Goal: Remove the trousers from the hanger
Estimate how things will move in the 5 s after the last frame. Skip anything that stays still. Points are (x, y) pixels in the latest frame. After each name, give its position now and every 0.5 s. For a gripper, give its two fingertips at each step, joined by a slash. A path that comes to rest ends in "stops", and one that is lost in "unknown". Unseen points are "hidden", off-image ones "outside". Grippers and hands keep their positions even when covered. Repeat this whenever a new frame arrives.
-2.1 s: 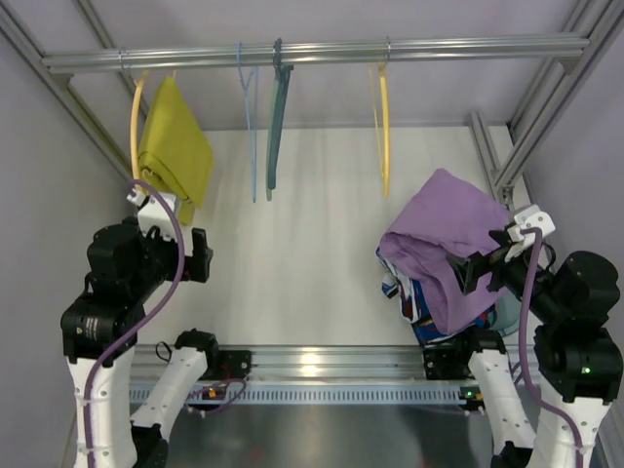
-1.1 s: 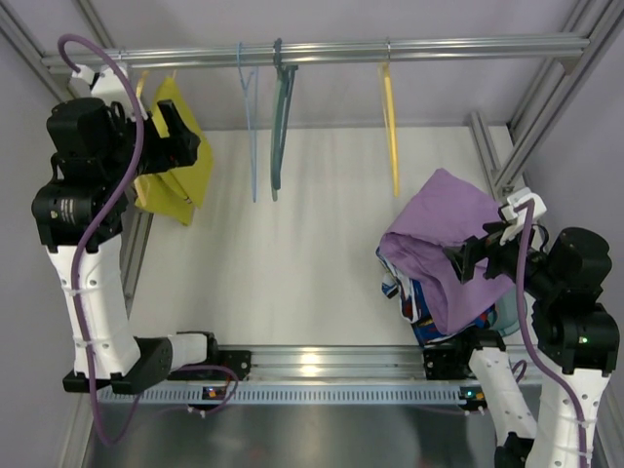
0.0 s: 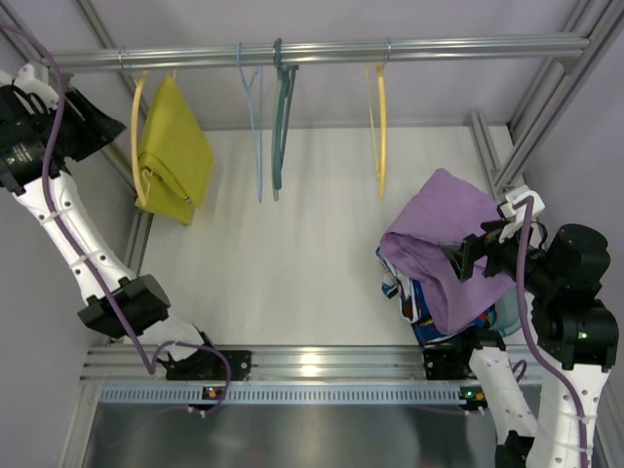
yellow-green trousers: (175, 156) (175, 156) (175, 156) (174, 156) (171, 160) (169, 168) (175, 164) (192, 176) (216, 205) (217, 233) (217, 241)
pale orange hanger: (145, 132) (146, 132) (147, 132) (146, 132) (144, 132) (140, 128) (143, 123) (168, 152) (191, 190) (199, 219) (198, 224)
left gripper: (119, 124)/(126, 128) (141, 119)/(138, 123) (148, 119)/(144, 125) (152, 121)/(150, 126) (152, 118)/(152, 123) (149, 106)/(149, 111) (151, 98)/(152, 104) (178, 138)/(179, 143) (203, 180)/(204, 185) (210, 197)/(211, 202) (207, 198)/(208, 203)
right gripper: (442, 247)/(481, 224) (441, 250)/(480, 226) (440, 251)/(480, 227) (440, 252)/(479, 227) (439, 252)/(479, 227) (439, 252)/(478, 227) (439, 253)/(477, 228) (436, 251)/(473, 225) (423, 238)/(454, 206) (387, 219)/(409, 181) (317, 241)/(330, 192)

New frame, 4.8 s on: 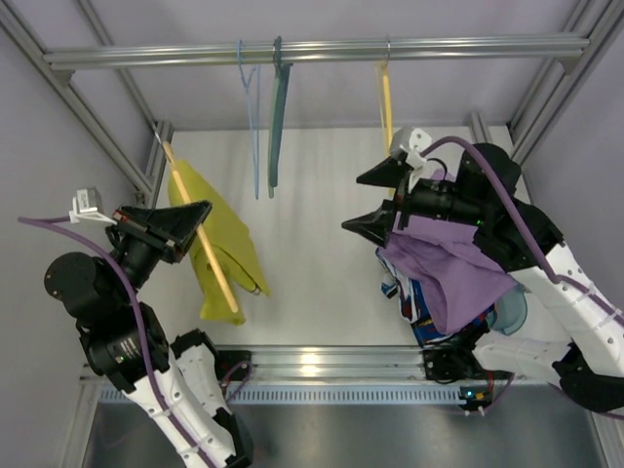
yellow-green trousers: (219, 242) (212, 239) (207, 237) (203, 225) (199, 217) (231, 221) (232, 164) (306, 123) (486, 115) (540, 201) (535, 248)
pale orange hanger: (201, 227) (193, 217) (189, 212) (187, 205) (183, 204) (204, 224) (208, 241) (205, 255) (205, 255) (204, 251) (201, 242)
left gripper: (210, 202)/(211, 207) (202, 190)/(203, 195) (198, 182)/(199, 187) (196, 179)/(197, 184) (194, 178)/(195, 183) (210, 203)/(211, 208) (217, 223)/(218, 228) (220, 235)/(220, 239) (221, 237)/(221, 241) (222, 236)/(222, 239) (222, 232)/(223, 236)
right gripper: (342, 225)/(357, 179) (267, 271)/(275, 218) (225, 276)/(237, 223) (217, 249)/(227, 222) (228, 217)/(229, 206) (246, 186)/(246, 176) (279, 113)/(277, 98) (374, 59)/(373, 42) (583, 54)/(585, 39) outside (579, 227)/(580, 216)

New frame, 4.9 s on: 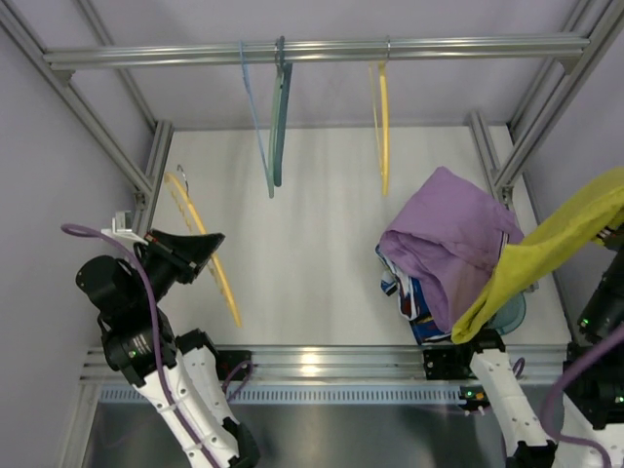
yellow-green trousers: (548, 249) (497, 245) (465, 248) (461, 254) stops
pale orange hanger: (203, 245) (198, 233) (194, 213) (186, 186) (171, 160) (184, 140) (191, 124) (194, 117) (200, 121) (200, 126) (196, 127)
left gripper: (223, 234)/(224, 238) (220, 226)/(221, 230) (218, 217)/(218, 221) (206, 193)/(207, 198) (187, 157)/(188, 161) (200, 135)/(201, 140) (205, 119)/(206, 124) (207, 112)/(208, 117) (208, 109)/(207, 120) (205, 114)/(204, 127) (192, 144)/(203, 163)
right gripper: (597, 234)/(599, 224) (528, 209)/(529, 193) (474, 200)/(475, 183) (445, 210)/(449, 189) (433, 210)/(441, 183) (430, 209)/(440, 179) (429, 210)/(440, 179) (429, 211)/(440, 180) (429, 213)/(441, 182) (431, 214)/(443, 185) (437, 218)/(451, 194)

